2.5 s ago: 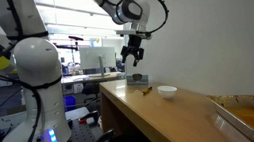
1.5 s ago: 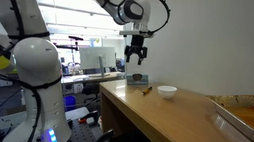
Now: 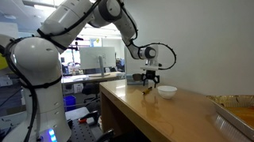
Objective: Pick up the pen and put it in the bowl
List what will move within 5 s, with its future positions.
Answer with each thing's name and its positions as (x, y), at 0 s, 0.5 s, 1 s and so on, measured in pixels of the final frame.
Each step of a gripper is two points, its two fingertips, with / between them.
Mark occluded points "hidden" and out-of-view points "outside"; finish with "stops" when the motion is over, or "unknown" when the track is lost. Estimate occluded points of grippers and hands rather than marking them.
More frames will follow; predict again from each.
yellow pen: (147, 91) (147, 91) (148, 91) (148, 90) (152, 84) (159, 81) (164, 79) (166, 80) (169, 86) (171, 90) (170, 91)
gripper: (155, 88)/(145, 86) (152, 91)/(142, 89) (152, 92)/(147, 91) (150, 91)/(147, 90) (154, 83)/(152, 82) (162, 79)/(159, 79) (166, 80)/(164, 80) (169, 81)/(166, 81) (172, 82)/(164, 82) (172, 81)/(160, 81) (167, 80)/(156, 81)

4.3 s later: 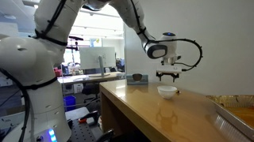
yellow pen: (171, 90) (170, 91) (171, 90) (171, 90) (171, 90) (171, 90) (170, 90) (169, 91) (169, 85) (172, 78) (171, 77)
gripper: (173, 81)/(161, 81) (169, 81)/(157, 81) (166, 76)/(155, 78) (168, 79)/(159, 81) (167, 82)/(159, 84) (166, 85)/(159, 86) (165, 89)/(161, 90) (164, 89)/(163, 89) (165, 85)/(164, 85) (169, 77)/(167, 77) (169, 74)/(168, 74)

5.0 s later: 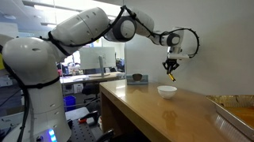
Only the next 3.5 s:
yellow pen: (171, 77) (169, 79) (164, 82) (163, 84) (163, 86) stops
gripper: (169, 74)/(168, 74) (168, 75)/(167, 75) (164, 78)/(162, 78) (162, 81)/(161, 81) (164, 81)/(162, 81) (166, 82)/(159, 81) (169, 80)/(156, 79) (160, 75)/(147, 72)

